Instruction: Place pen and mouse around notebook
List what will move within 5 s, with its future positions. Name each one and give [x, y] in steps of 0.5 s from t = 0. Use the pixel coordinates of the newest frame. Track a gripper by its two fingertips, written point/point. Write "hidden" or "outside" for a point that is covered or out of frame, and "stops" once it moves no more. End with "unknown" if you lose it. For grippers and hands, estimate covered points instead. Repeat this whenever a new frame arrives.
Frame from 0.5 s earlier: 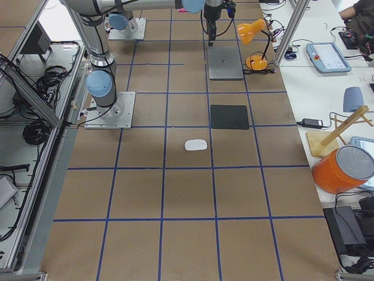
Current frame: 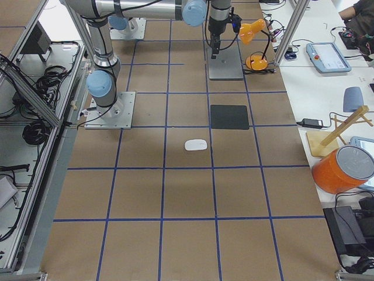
white computer mouse: [196, 145] [196, 145] [196, 145] [196, 145] [199, 143] [202, 141] [210, 131] [225, 109] [228, 113] stops
pink pen: hidden hidden hidden [186, 11] [186, 10] [186, 10] [188, 11] [191, 17] [194, 32] [192, 43] [190, 54]
left gripper: outside outside outside [191, 6]/[191, 4] [190, 8]/[190, 6] [189, 10]/[189, 8] [190, 12]/[190, 10] [194, 17]/[192, 16] [197, 30]/[194, 30] [195, 41]/[192, 40] [193, 52]/[189, 51]
right gripper: [213, 59]/[214, 54] [208, 91]/[208, 84] [203, 122]/[203, 114] [198, 153]/[198, 143] [201, 150]/[201, 140] [205, 148]/[204, 138] [213, 137]/[212, 128] [228, 114]/[227, 106] [230, 118]/[230, 109] [225, 98]/[225, 91] [219, 76]/[219, 70]

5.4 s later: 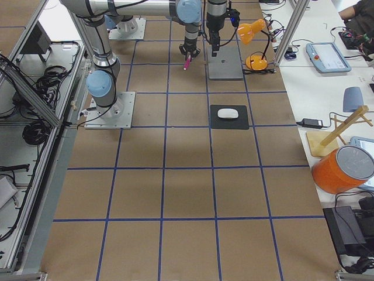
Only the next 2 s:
right gripper: [214, 56]/[214, 52] [210, 51]/[210, 46] [207, 46]/[207, 42] stops

